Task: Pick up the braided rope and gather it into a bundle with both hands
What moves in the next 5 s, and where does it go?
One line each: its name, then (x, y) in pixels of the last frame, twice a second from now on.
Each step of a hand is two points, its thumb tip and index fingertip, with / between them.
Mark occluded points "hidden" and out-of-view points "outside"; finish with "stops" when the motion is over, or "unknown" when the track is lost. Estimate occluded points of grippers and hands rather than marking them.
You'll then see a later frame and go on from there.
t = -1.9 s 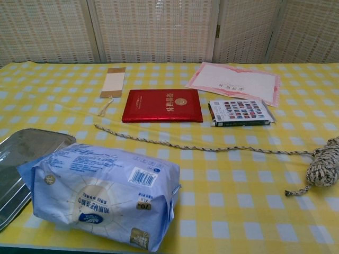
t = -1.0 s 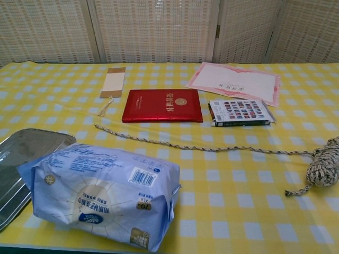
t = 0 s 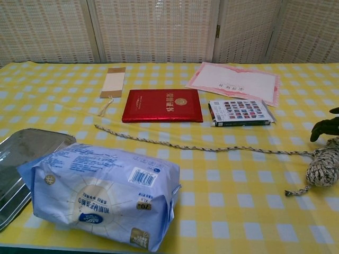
braided rope: (314, 159) (302, 157) (295, 155) (289, 146) (275, 124) (265, 105) (263, 97) (265, 97) (267, 99) (267, 100) (269, 94)
left robot hand: outside outside outside (0, 98)/(10, 71) (65, 111)/(82, 87) (99, 122)/(115, 102) (109, 133)/(120, 116) (114, 136)/(119, 127) (114, 136)/(116, 131) (113, 136)/(115, 133) (111, 124)/(112, 121)
right robot hand: (338, 161)/(312, 141) (327, 162)/(313, 147) (320, 160)/(308, 146) (315, 149)/(303, 134) (299, 123)/(287, 109) (287, 102)/(276, 88) (285, 94)/(275, 80) (287, 95)/(277, 81) (287, 98)/(278, 83) (288, 99)/(279, 85) (291, 95)/(282, 80)

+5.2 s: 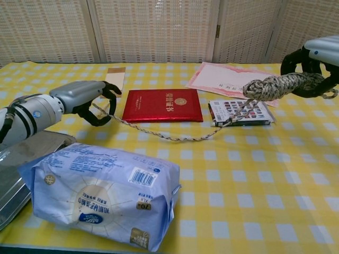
braided rope: (270, 91) (218, 85) (158, 95) (132, 98) (122, 77) (145, 36) (181, 14) (196, 14) (197, 25) (164, 49) (135, 66)
left robot hand: (110, 117)/(111, 114) (90, 50)/(92, 48) (78, 1)/(81, 0) outside outside (130, 6)/(131, 2) (113, 36)/(113, 32) (96, 56)/(95, 52) (86, 56)/(85, 52) (104, 16)/(103, 13) outside
right robot hand: (292, 92)/(284, 77) (238, 90)/(230, 72) (179, 101)/(172, 83) (151, 107)/(146, 89) (137, 90)/(137, 71) (154, 54)/(159, 35) (182, 22)/(187, 9) (194, 17)/(200, 4) (196, 33)/(205, 9) (176, 65)/(178, 37) (151, 84)/(152, 58)

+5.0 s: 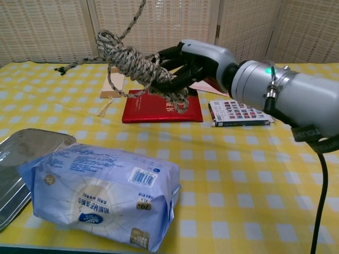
braided rope: (135, 66) (138, 52) (167, 26) (187, 6) (200, 3) (202, 3) (186, 8) (153, 25) (136, 50) (128, 47) (136, 36)
left robot hand: outside (162, 0)/(164, 0) (139, 25)/(141, 21) (126, 45)/(126, 41) (113, 54)/(112, 50) (101, 54)/(100, 51) (96, 30)/(96, 26) (104, 18)/(108, 15) (120, 0)/(123, 0) (139, 1)/(141, 0) (147, 6)/(150, 2)
right robot hand: (151, 84)/(152, 58) (146, 71)/(153, 52) (166, 44)/(179, 29) (185, 15)/(199, 7) (204, 2)/(214, 0) (205, 2)/(214, 0) (186, 12)/(194, 0) (165, 40)/(168, 12) (152, 64)/(152, 38) (143, 61)/(147, 39) (142, 50)/(151, 32)

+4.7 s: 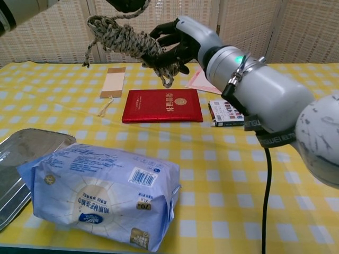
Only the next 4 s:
braided rope: (130, 43) (140, 31) (152, 23) (161, 14) (163, 7) (171, 8) (187, 10) (204, 18) (211, 19)
left robot hand: (145, 3)/(147, 0) (149, 8)/(152, 3) (137, 9)/(139, 4) (129, 12)/(130, 8) (125, 22)/(126, 17) (115, 36)/(123, 17) (95, 47)/(105, 0) (49, 48)/(52, 4) (20, 62)/(21, 17)
right robot hand: (142, 58)/(149, 37) (142, 46)/(153, 28) (151, 34)/(164, 21) (155, 21)/(170, 11) (154, 11)/(171, 2) (163, 12)/(180, 1) (184, 19)/(197, 4) (207, 32)/(215, 5) (216, 33)/(225, 6)

